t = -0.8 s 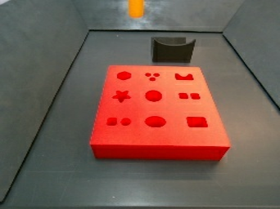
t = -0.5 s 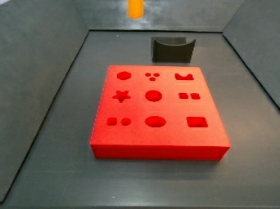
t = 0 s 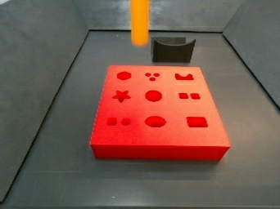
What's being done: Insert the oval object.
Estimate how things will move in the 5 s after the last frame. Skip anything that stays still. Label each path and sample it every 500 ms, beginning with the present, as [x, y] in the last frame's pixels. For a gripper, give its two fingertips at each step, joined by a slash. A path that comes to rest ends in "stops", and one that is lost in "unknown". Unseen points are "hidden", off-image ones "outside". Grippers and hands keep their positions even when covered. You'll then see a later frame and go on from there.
orange oval peg: [140, 13] [147, 54] [148, 74] [153, 86] [156, 89] [160, 89] [167, 91] [161, 95] [155, 97] hidden hidden
gripper: outside [163, 46]/[137, 42] [159, 74]/[137, 65] [160, 86]/[144, 75] [163, 89]/[150, 77] [165, 90]/[158, 74] [167, 92]/[164, 76] [164, 99]/[162, 84] [152, 101]/[152, 85] [155, 103]/[154, 88] [147, 109]/[147, 93]

